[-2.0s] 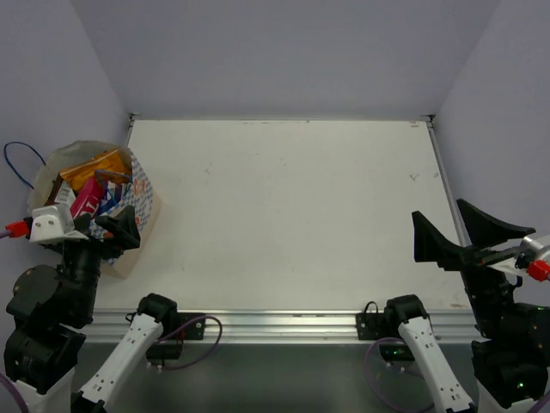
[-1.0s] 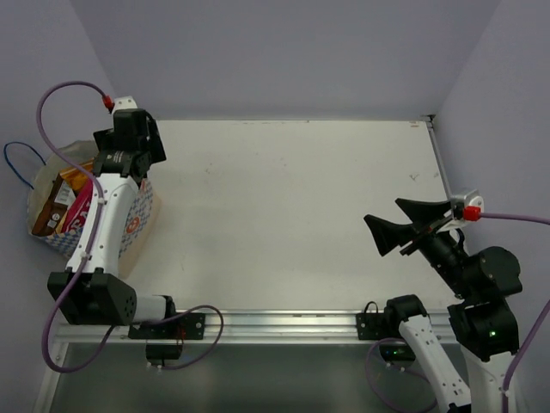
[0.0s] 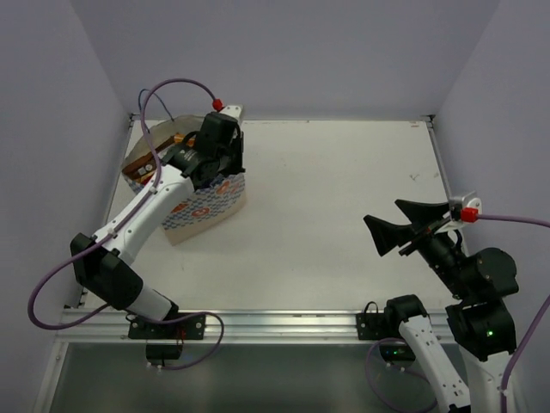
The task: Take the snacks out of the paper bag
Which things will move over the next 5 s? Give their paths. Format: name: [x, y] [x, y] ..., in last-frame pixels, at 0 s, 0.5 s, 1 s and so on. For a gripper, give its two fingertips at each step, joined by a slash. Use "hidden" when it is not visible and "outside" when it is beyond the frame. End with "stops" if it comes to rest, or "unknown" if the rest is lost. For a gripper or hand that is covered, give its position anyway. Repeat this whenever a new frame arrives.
checkered paper bag: [187, 179] [204, 178] [204, 178] [204, 178] [206, 176] [217, 171] [226, 178] [233, 186] stops
purple candy packet: hidden hidden hidden hidden hidden [229, 190] [243, 184] [243, 201] [247, 201] [247, 200] [256, 192]
pink chip bag: hidden [192, 169] [192, 169] [192, 169] [194, 169] [205, 180] [222, 183] [227, 198] [237, 195] stops
orange chip bag: [199, 146] [224, 151] [224, 151] [224, 151] [227, 152] [244, 164] [248, 157] [256, 171] [259, 168] stops
brown and yellow chip bag: [150, 160] [169, 157] [169, 157] [169, 157] [174, 155] [193, 158] [202, 170] [216, 181] stops
blue Doritos bag: hidden hidden hidden hidden hidden [236, 146] [232, 144] [240, 154] [247, 153] stops
navy chip bag with white lettering: hidden [225, 176] [225, 176] [225, 176] [226, 179] [239, 206] [255, 197] [258, 209] [258, 212] [257, 211] [256, 208]
small blue snack packet with barcode: hidden [207, 181] [207, 181] [207, 181] [207, 183] [209, 204] [231, 206] [236, 221] stops
robot's left gripper: [240, 164]/[240, 164] [242, 121]/[276, 124] [144, 123]/[179, 128] [162, 130]/[179, 134] [175, 126]/[175, 126] [195, 116]/[195, 116] [188, 137]/[188, 137] [208, 153]/[208, 153] [219, 156]/[219, 156] stops
robot's right gripper: [366, 214]/[396, 199] [367, 215]/[397, 200] [360, 221]/[388, 203] [349, 222]/[374, 202] [346, 219]/[371, 200] [328, 195]/[349, 180] [274, 186]/[298, 174] [249, 177]/[277, 174] [255, 192]/[276, 198] [254, 189]/[271, 194] [261, 186]/[262, 186]

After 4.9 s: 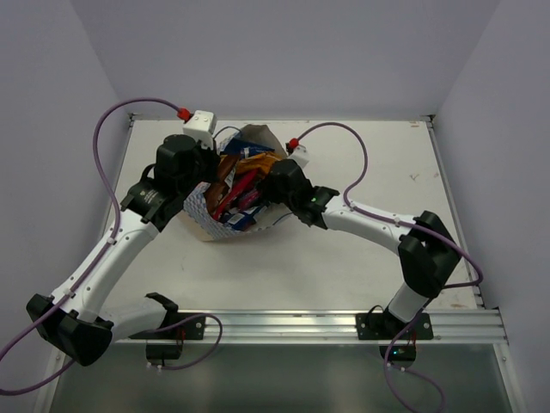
checkered paper bag: [235, 184] [236, 183] [236, 183] [236, 183] [236, 183] [236, 183] [238, 184] [247, 192] [249, 197] [239, 196] [220, 186]
purple candy packet: [251, 197] [291, 161] [323, 158] [332, 189] [339, 204] stops
pink chip bag: [235, 193] [233, 192] [233, 192] [233, 192] [233, 192] [233, 192] [233, 193] [239, 192] [239, 182] [256, 143] [333, 100]
orange chip bag: [259, 164] [257, 162] [259, 162] [260, 162] [259, 162] [258, 163] [258, 164] [261, 171] [266, 177] [258, 178] [233, 175]
brown and yellow chip bag: [220, 182] [217, 182] [217, 182] [217, 182] [217, 182] [217, 182] [218, 182] [220, 182] [216, 186] [211, 189] [195, 187]
blue Doritos bag: [247, 151] [244, 151] [244, 151] [244, 151] [244, 151] [244, 151] [245, 152] [249, 159] hidden hidden [226, 159]
navy chip bag with white lettering: [256, 209] [258, 201] [259, 199] [260, 199] [259, 199] [258, 202] [259, 203] [275, 204] [283, 199] [273, 199] [248, 205]
small blue snack packet with barcode: [239, 219] [237, 218] [237, 218] [237, 218] [237, 218] [237, 218] [241, 217] [263, 214] [269, 212] [252, 212] [223, 214]
robot's left gripper: [219, 158]/[219, 158] [216, 157]/[216, 157] [216, 157]/[216, 157] [216, 157]/[216, 157] [216, 158]/[216, 158] [216, 159]/[216, 159] [216, 159]/[216, 159] [210, 162]/[210, 162] [205, 164]/[205, 164] [183, 156]/[183, 156] [175, 143]/[175, 143]
robot's right gripper: [260, 185]/[260, 185] [303, 153]/[303, 153] [348, 139]/[348, 139] [348, 169]/[365, 183] [299, 161]/[324, 166] [235, 181]/[260, 189] [231, 189]/[241, 192] [242, 183]/[242, 183] [239, 148]/[240, 148] [262, 106]/[263, 106] [336, 63]/[336, 63]

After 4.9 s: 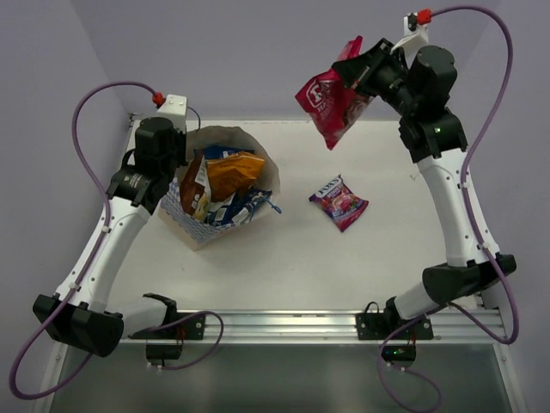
checkered paper bag: [220, 186] [219, 186] [221, 187] [223, 188] [226, 191] [226, 191] [226, 191] [227, 192] [231, 203] stops
pink chip bag: [334, 95] [325, 135] [330, 150] [337, 159] stops
orange chip bag: [234, 175] [231, 175] [234, 176] [238, 178] [240, 181] [239, 181] [239, 182] [241, 186] [247, 184] [293, 127] [372, 117]
brown and yellow chip bag: [195, 187] [193, 190] [196, 192] [200, 195] [206, 200] [206, 201] [205, 201] [205, 202] [209, 210] stops
blue Doritos bag: [226, 159] [224, 159] [227, 160] [231, 161] [234, 163] [234, 163] [234, 163] [235, 165] hidden [245, 195] [243, 195]
navy chip bag with white lettering: [248, 205] [247, 205] [249, 205] [252, 207] [254, 209] [254, 209] [254, 209] [257, 213] [264, 221] [266, 220] [265, 216]
small blue snack packet with barcode: [223, 214] [223, 215] [224, 217] [226, 221] [230, 223] [230, 223] [230, 223] [231, 225] [237, 235] stops
robot's left gripper: [175, 143]/[175, 143] [183, 153]/[183, 153] [186, 155]/[186, 155] [199, 161]/[199, 161] [208, 164]/[208, 164] [207, 166]/[207, 166] [206, 167]/[206, 167] [206, 167]/[206, 167] [203, 167]/[203, 167] [199, 167]/[199, 167] [196, 164]/[196, 164]
robot's right gripper: [334, 65]/[335, 65] [342, 127]/[343, 127] [376, 146]/[396, 160] [273, 174]/[292, 150] [236, 197]/[247, 167] [236, 190]/[248, 160] [232, 180]/[244, 148] [237, 181]/[238, 177] [249, 165]/[250, 164] [292, 122]/[292, 121] [417, 86]/[418, 86]

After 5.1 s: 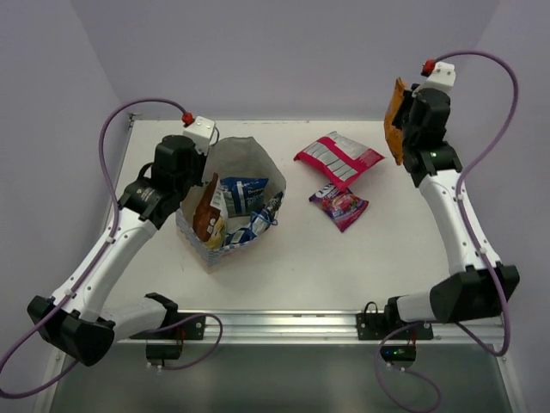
checkered paper bag: [229, 202] [232, 203] [233, 201] [231, 204] [226, 205] [226, 208] [223, 209] [212, 205] [212, 205] [211, 202] [211, 200]
orange chip bag: [396, 121] [396, 159] [402, 189] [408, 191] [409, 191] [409, 191] [408, 192] [405, 194] [406, 193] stops
brown and yellow chip bag: [211, 212] [213, 212] [214, 214] [214, 216] [212, 217] [214, 218] [234, 187] [269, 130] [303, 117] [273, 167] [281, 185]
blue Doritos bag: [242, 194] [246, 193] [248, 193] [247, 194] [244, 194] [244, 197] [236, 199] [218, 199] stops
navy chip bag with white lettering: [265, 215] [265, 221] [265, 224] [264, 224] [260, 223] [259, 226] [254, 223] [240, 216] [240, 215] stops
small blue snack packet with barcode: [240, 236] [238, 238] [235, 241] [236, 240] [237, 238] [241, 238] [234, 237] [215, 236] stops
robot's left gripper: [194, 162]/[194, 162] [191, 153]/[191, 153] [198, 153]/[198, 153] [196, 157]/[196, 157] [194, 164]/[194, 164] [192, 164]/[192, 164] [177, 161]/[177, 161] [160, 161]/[160, 161] [159, 163]/[159, 163] [166, 165]/[166, 165] [171, 165]/[171, 165]
robot's right gripper: [407, 103]/[408, 104] [419, 163]/[422, 167] [394, 147]/[417, 166] [250, 176]/[276, 155] [205, 186]/[236, 184] [218, 202]/[220, 202] [221, 180]/[222, 180] [293, 104]/[293, 103] [300, 91]/[300, 91] [280, 157]/[295, 160] [290, 136]/[319, 126]

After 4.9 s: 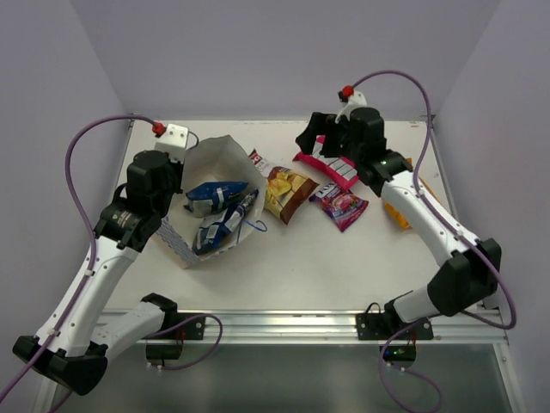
blue Doritos bag: [216, 198] [214, 197] [214, 192] [215, 182] [255, 144] [322, 199] [304, 231] [298, 245] stops
navy chip bag with white lettering: [237, 213] [236, 213] [236, 213] [237, 214] [238, 214] [238, 214] [236, 214] [232, 216] [230, 218] [232, 220] [223, 219]
robot's left gripper: [170, 165]/[170, 165] [174, 165]/[174, 165] [178, 166]/[178, 166] [178, 167]/[178, 167] [170, 164]/[170, 164] [163, 158]/[163, 158] [172, 156]/[172, 156] [178, 161]/[178, 161] [185, 162]/[185, 162] stops
robot's right gripper: [297, 140]/[325, 140] [237, 191]/[252, 158] [218, 207]/[225, 176] [222, 190]/[223, 189] [278, 148]/[278, 147] [334, 205]/[335, 204] [296, 264]/[316, 248] [270, 231]/[286, 197] [233, 218]/[239, 186] [246, 234]/[248, 203] [242, 220]/[242, 219]

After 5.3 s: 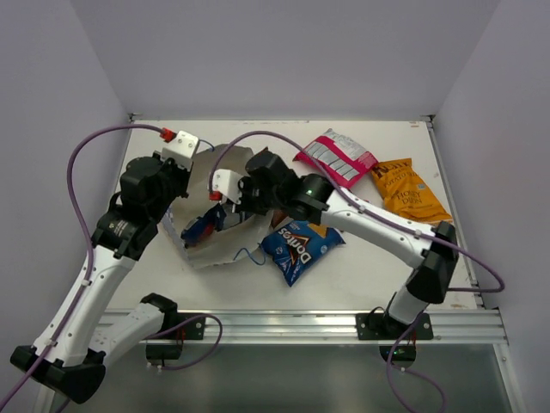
checkered paper bag: [216, 206] [216, 200] [216, 195] [216, 195] [216, 196] [218, 197] [219, 197] [215, 200] [221, 209] stops
navy chip bag with white lettering: [217, 219] [293, 195] [380, 199] [386, 213] [385, 228] [381, 235] [373, 239] stops
small blue snack packet with barcode: [203, 232] [216, 232] [223, 224] [223, 224] [222, 224] [220, 227] [215, 231] [207, 231] [212, 232] [211, 234] [211, 238]
robot's left gripper: [186, 164]/[186, 164] [174, 162]/[174, 162] [166, 161]/[166, 161] [165, 161]/[165, 161] [163, 161]/[163, 161] [168, 160]/[168, 160] [190, 160]/[190, 160] [197, 167]/[197, 167] [194, 167]/[194, 167] [196, 169]/[196, 169] [200, 170]/[200, 170]
robot's right gripper: [241, 200]/[241, 199] [303, 162]/[304, 161] [390, 195]/[391, 195] [391, 219]/[391, 219] [365, 233]/[366, 233] [347, 214]/[373, 218] [265, 203]/[283, 178] [237, 237]/[246, 207] [230, 210]/[241, 175] [231, 245]/[231, 213] [224, 240]/[223, 226]

